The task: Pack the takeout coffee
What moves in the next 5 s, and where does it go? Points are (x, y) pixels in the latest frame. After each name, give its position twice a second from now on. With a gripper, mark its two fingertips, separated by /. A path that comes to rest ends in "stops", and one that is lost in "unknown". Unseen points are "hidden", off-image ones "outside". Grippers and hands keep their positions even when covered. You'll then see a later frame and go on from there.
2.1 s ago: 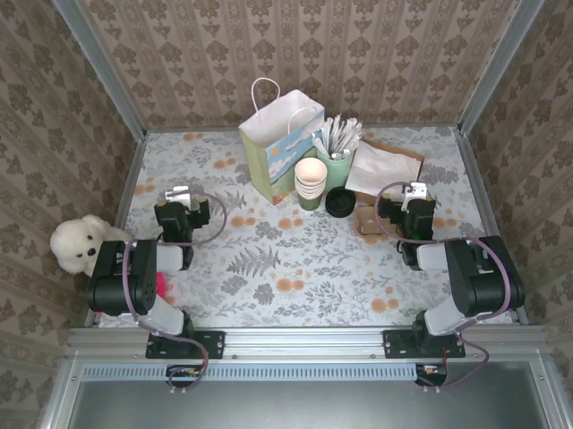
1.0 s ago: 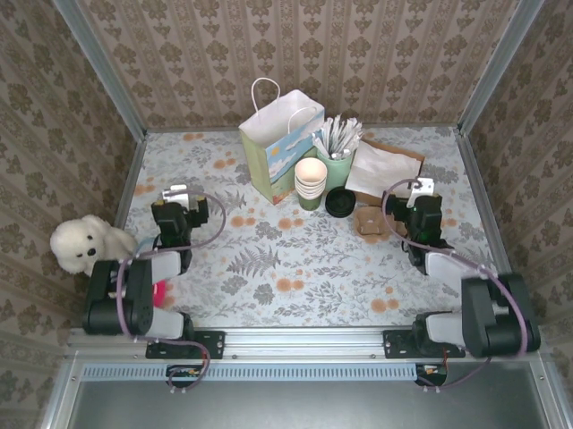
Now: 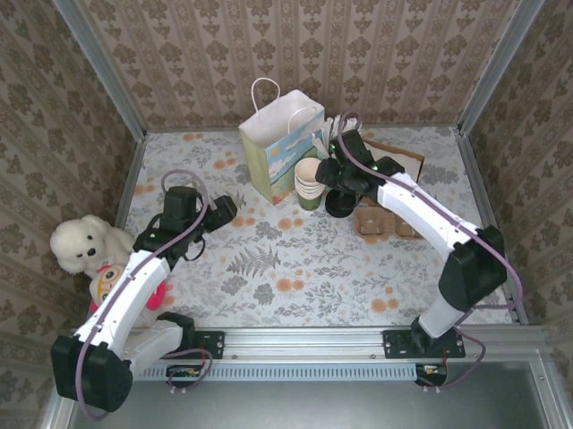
green paper cup: (311, 176) (310, 176) (311, 171) (313, 166) (312, 169) (294, 219) (291, 239) stops
robot's left gripper: (202, 220)/(229, 206) (206, 225)/(232, 211) (208, 219)/(235, 206) (209, 216)/(237, 204) (206, 211)/(234, 199) (202, 215)/(230, 202) (210, 229)/(236, 215) (228, 233)/(255, 224) (261, 235)/(287, 233) (274, 246)/(298, 245) (273, 242)/(297, 242)
robot's right gripper: (324, 173)/(338, 178) (319, 173)/(327, 174) (325, 173)/(326, 173) (329, 163)/(329, 163) (331, 168)/(332, 168) (306, 218)/(306, 218) (307, 233)/(308, 233) (301, 231)/(318, 230) (356, 193)/(380, 203) (348, 196)/(364, 199) (347, 198)/(357, 199)

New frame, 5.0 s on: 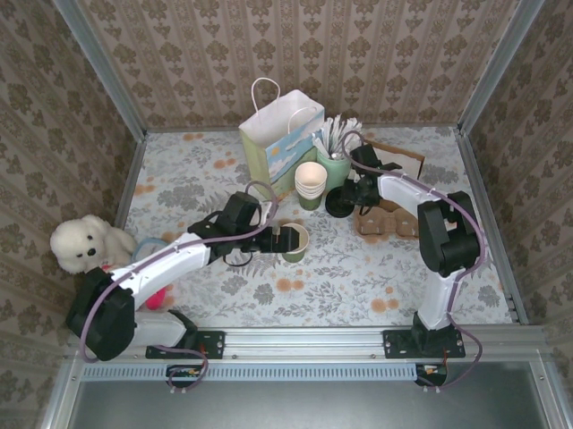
black cup lid: (340, 201) (339, 198) (335, 192) (321, 187) (313, 190) (310, 189) (312, 174) (312, 169) (312, 170) (309, 166) (300, 159)
robot's left gripper: (273, 242)/(298, 242) (264, 233)/(289, 233) (268, 208)/(292, 216) (290, 177)/(310, 190) (295, 181)/(306, 189) (300, 182)/(302, 183) (297, 168)/(300, 169) (299, 167)/(301, 168) (300, 165)/(302, 166) (300, 167)/(306, 172) (248, 163)/(268, 170)
robot's right gripper: (347, 198)/(357, 199) (353, 194)/(356, 194) (348, 184)/(351, 183) (335, 174)/(337, 173) (323, 180)/(326, 178) (307, 183)/(328, 172) (307, 187)/(329, 175) (302, 180)/(312, 170) (313, 172)/(317, 168) (317, 167)/(321, 162) (302, 161)/(306, 154)

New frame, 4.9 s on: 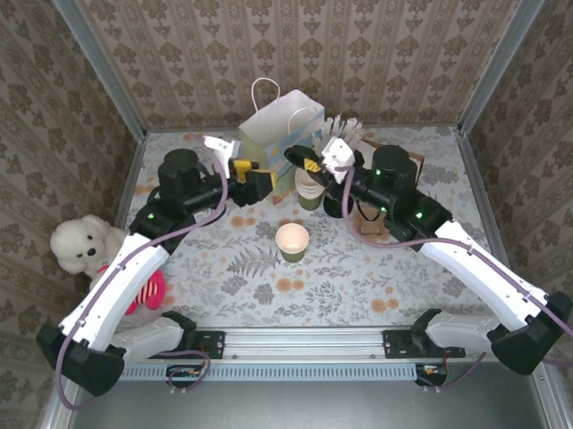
black cup lid: (304, 157) (278, 172) (260, 182) (253, 189) (251, 192) (252, 194) (253, 197) (244, 189) (233, 204) (261, 226) (283, 232)
robot's left gripper: (259, 165)/(275, 173) (226, 170)/(252, 172) (199, 168)/(229, 173) (221, 181)/(238, 186) (230, 185)/(242, 189) (235, 188)/(240, 190) (240, 192)/(240, 192) (224, 187)/(224, 187) (220, 204)/(220, 204) (254, 225)/(254, 225) (276, 230)/(276, 230)
robot's right gripper: (306, 160)/(311, 153) (277, 172)/(279, 165) (256, 185)/(254, 182) (249, 190)/(247, 188) (250, 194)/(248, 193) (249, 196)/(247, 194) (250, 199)/(247, 198) (248, 222)/(253, 178) (278, 194)/(311, 192) (320, 214)/(347, 226) (325, 230)/(348, 243)

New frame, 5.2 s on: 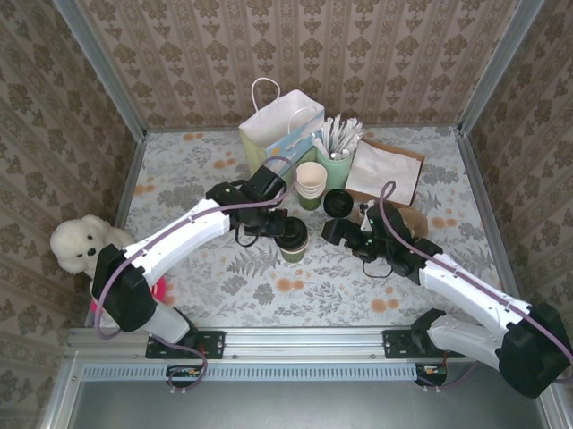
robot's left gripper: (278, 230)/(278, 230) (278, 233)/(278, 233) (282, 233)/(282, 233) (283, 234)/(283, 234) (284, 234)/(284, 234) (285, 234)/(285, 234) (285, 237)/(285, 237) (289, 228)/(289, 228) stops
robot's right gripper: (323, 232)/(344, 244) (314, 237)/(334, 248) (313, 240)/(331, 251) (311, 243)/(329, 254) (309, 242)/(327, 254) (312, 241)/(331, 254) (311, 243)/(332, 258) (316, 235)/(335, 251) (315, 222)/(333, 236) (314, 226)/(331, 241) (312, 227)/(329, 241)

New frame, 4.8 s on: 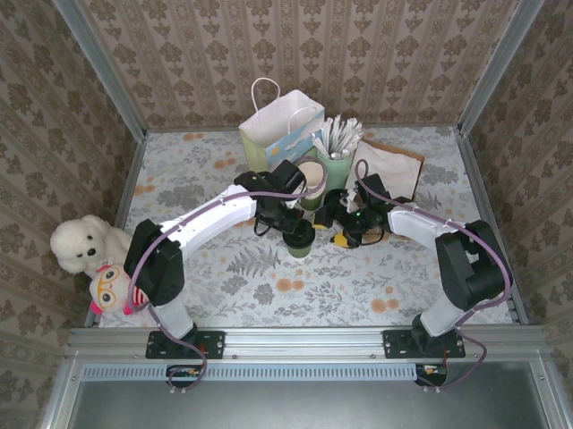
robot's right gripper: (313, 227)/(330, 241) (312, 226)/(329, 239) (311, 224)/(328, 238) (310, 224)/(327, 240) (304, 233)/(321, 244) (300, 240)/(315, 246) (297, 247)/(313, 243) (302, 251)/(321, 248) (301, 242)/(319, 234) (301, 242)/(321, 234) (315, 224)/(337, 223)

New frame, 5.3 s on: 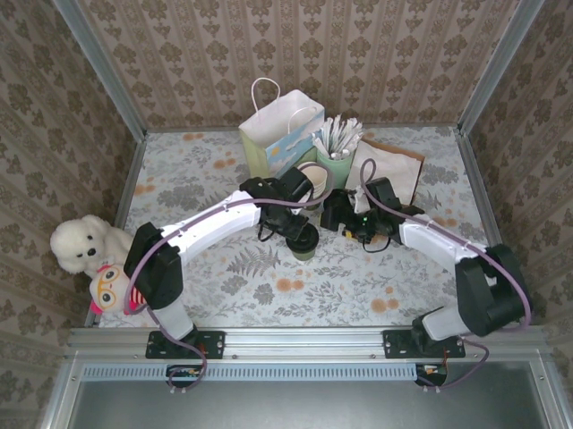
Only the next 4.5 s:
robot's left gripper: (292, 231)/(292, 231) (295, 234)/(295, 234) (296, 235)/(299, 236) (294, 235)/(303, 238) (284, 232)/(306, 233) (243, 244)/(272, 233) (259, 242)/(285, 228) (261, 247)/(287, 234) (259, 251)/(287, 240) (258, 254)/(286, 242)
robot's right gripper: (320, 224)/(342, 233) (316, 231)/(336, 243) (321, 227)/(340, 239) (315, 228)/(332, 242) (317, 231)/(335, 245) (314, 231)/(336, 246) (303, 233)/(329, 246) (296, 236)/(325, 248) (297, 240)/(324, 249) (297, 242)/(324, 248)

